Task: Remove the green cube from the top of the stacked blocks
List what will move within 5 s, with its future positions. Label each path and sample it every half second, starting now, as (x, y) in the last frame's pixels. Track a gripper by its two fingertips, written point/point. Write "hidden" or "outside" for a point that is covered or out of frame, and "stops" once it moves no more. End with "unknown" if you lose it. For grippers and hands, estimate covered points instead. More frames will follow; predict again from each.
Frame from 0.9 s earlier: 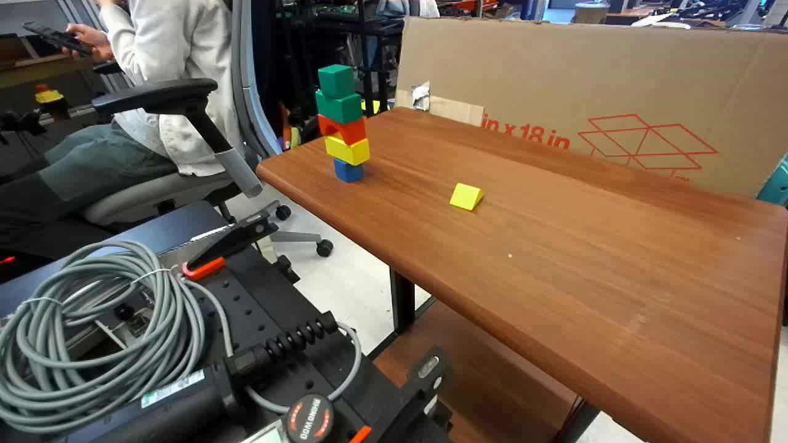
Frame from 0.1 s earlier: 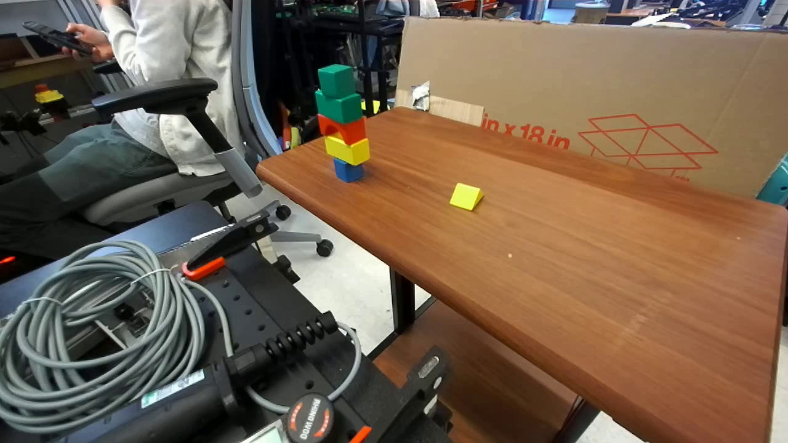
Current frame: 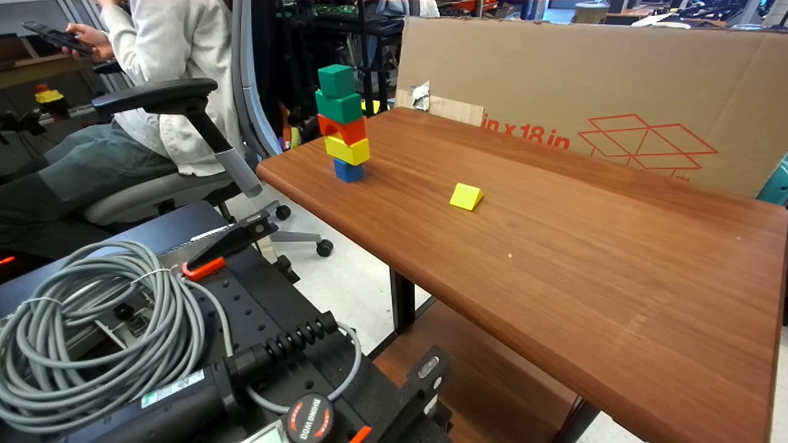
green cube: (336, 81) (336, 81) (336, 81) (336, 81) (336, 81) (336, 81) (336, 81) (368, 82) (422, 85) (476, 87) (533, 153)
black robot gripper: outside outside outside outside (278, 57)/(326, 49) (287, 65)/(334, 57) (301, 80)/(348, 71) (342, 84)/(386, 77) (402, 80)/(441, 78) (461, 76)/(496, 80) (519, 142)/(553, 149)

